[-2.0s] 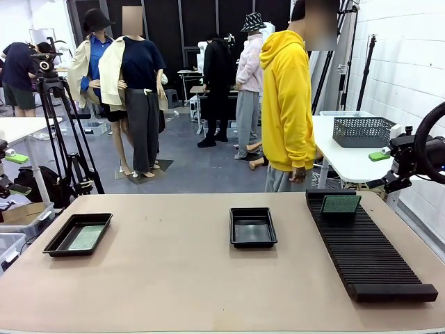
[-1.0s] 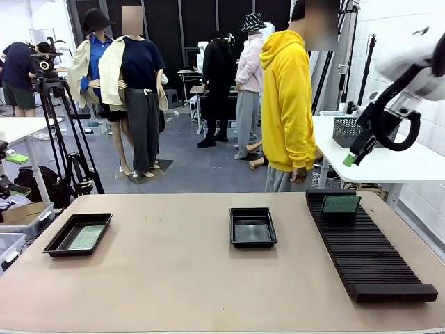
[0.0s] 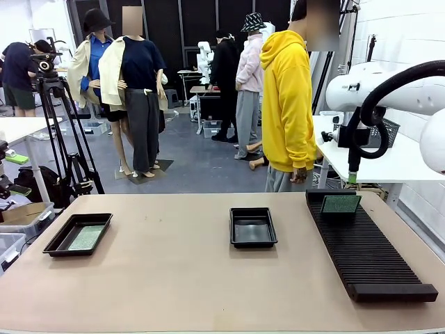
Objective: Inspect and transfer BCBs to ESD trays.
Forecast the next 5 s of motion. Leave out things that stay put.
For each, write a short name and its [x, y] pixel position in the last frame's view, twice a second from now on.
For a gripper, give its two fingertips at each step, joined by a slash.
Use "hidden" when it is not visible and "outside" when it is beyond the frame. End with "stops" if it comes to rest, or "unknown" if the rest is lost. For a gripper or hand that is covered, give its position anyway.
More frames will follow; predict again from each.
robot's right gripper: [353, 174]/[352, 182] [348, 182]/[349, 190] [344, 192]/[345, 202] [342, 198]/[344, 207] [343, 198]/[344, 207] [342, 194]/[344, 205] [339, 191]/[346, 204] [341, 193]/[350, 207] [339, 195]/[347, 209] [342, 191]/[350, 206] [341, 191]/[349, 206]

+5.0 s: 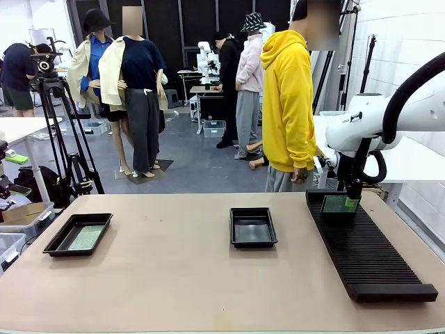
green circuit board: [341, 205] [341, 205] [341, 204] [340, 203] [340, 203] [340, 203] [340, 200] [344, 189] [341, 176] [323, 168] [301, 171]
robot's right gripper: [341, 191]/[349, 206] [341, 194]/[347, 206] [342, 199]/[344, 203] [343, 202]/[343, 202] [343, 202]/[343, 202] [343, 202]/[343, 202] [342, 200]/[342, 200] [345, 188]/[346, 189] [355, 171]/[355, 171] [329, 166]/[329, 166] [303, 169]/[303, 170]

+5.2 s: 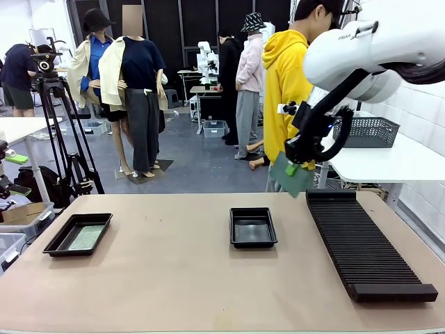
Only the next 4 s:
green circuit board: [291, 175] [269, 180] [259, 193] [252, 208] [249, 215] [247, 217] [247, 216] [246, 217] [243, 220]
robot's right gripper: [290, 175]/[290, 175] [270, 180]/[269, 180] [257, 195]/[256, 194] [254, 208]/[253, 207] [250, 214]/[249, 214] [248, 216]/[248, 216] [248, 216]/[248, 215] [248, 216]/[248, 216] [244, 218]/[243, 218]

